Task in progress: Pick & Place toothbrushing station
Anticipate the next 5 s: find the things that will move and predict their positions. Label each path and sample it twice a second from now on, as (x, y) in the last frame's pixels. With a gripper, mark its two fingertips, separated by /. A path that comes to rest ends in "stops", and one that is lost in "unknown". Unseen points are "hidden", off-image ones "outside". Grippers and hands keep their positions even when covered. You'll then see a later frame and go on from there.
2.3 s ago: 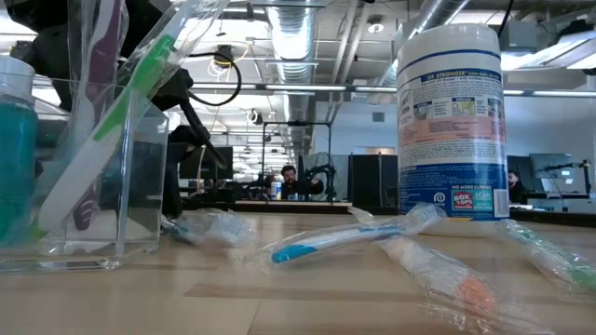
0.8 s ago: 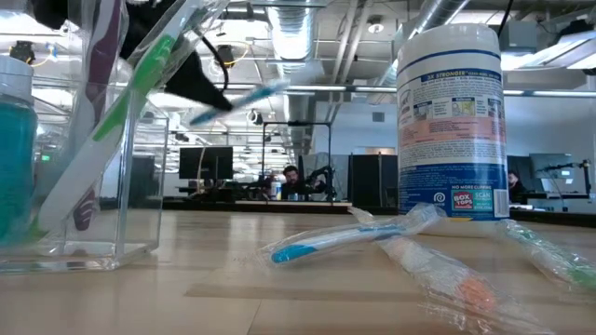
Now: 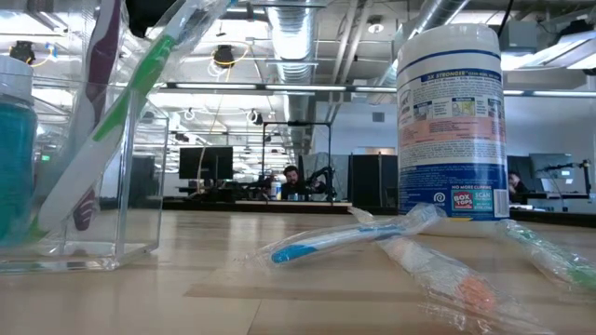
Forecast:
wrapped blue toothbrush: (222, 6) hidden hidden hidden hidden hidden (242, 4) (249, 8) (254, 11) (259, 14) (262, 17)
robot's left gripper: (208, 22)/(208, 21) outside outside outside outside outside outside outside outside outside outside

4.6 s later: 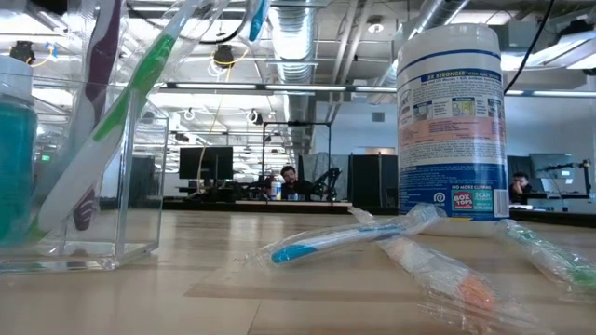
wrapped blue toothbrush: (260, 15) (263, 17) (265, 20) (267, 21) (267, 22) (267, 22) (269, 23) (269, 23) (269, 23) (262, 24) (226, 20)

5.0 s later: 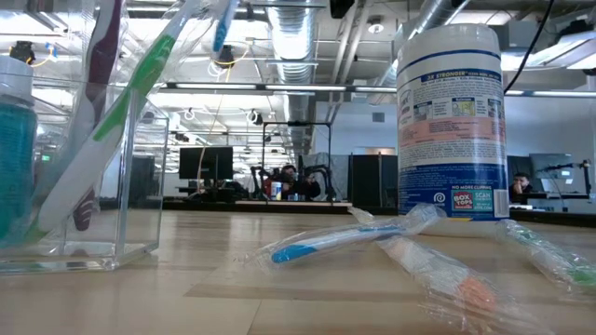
wrapped blue toothbrush: (226, 20) (175, 19) (138, 27) (136, 51) (126, 76) (124, 83) (121, 89) (124, 82) (122, 104) (124, 103) (132, 104)
robot's left gripper: outside outside outside outside outside (156, 3)/outside outside outside (156, 29)/(152, 26) (157, 31)/(148, 25) (168, 29)/(143, 13)

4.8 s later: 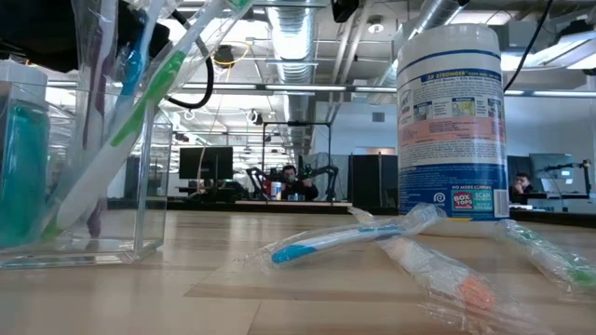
wrapped blue toothbrush: (125, 102) (143, 107) (160, 111) stops
robot's left gripper: (164, 36)/(145, 24) (164, 9)/outside (165, 15)/outside outside outside outside outside outside outside outside outside
robot's right gripper: outside outside outside outside outside outside (591, 66)/(588, 95) (565, 189)/(574, 207) (557, 183)/(577, 201) (514, 211)/(538, 226) (510, 232)/(535, 244)

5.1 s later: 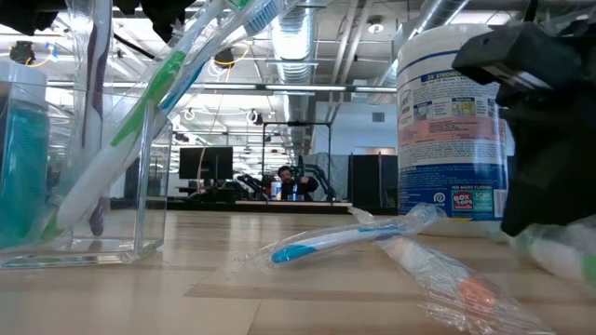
wrapped green toothbrush: (558, 255) (561, 249) (540, 243) (540, 185) (492, 49) hidden hidden hidden hidden hidden hidden
robot's right gripper: (513, 235)/(538, 247) (558, 271)/(590, 281) (594, 277)/outside (592, 193)/(593, 193) (469, 61)/(469, 61) outside outside outside outside outside outside

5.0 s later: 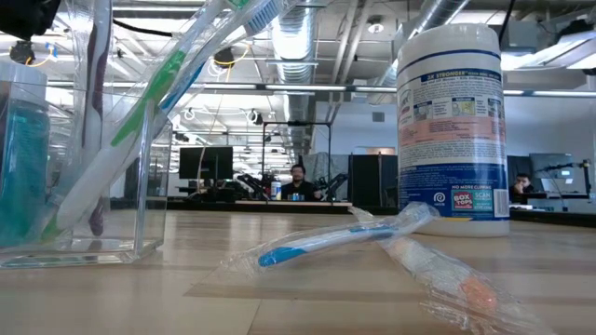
wrapped green toothbrush: hidden hidden hidden hidden hidden hidden hidden hidden (86, 74) (93, 95) (99, 113)
robot's left gripper: outside outside outside outside outside outside outside outside outside outside (134, 31)/(129, 28)

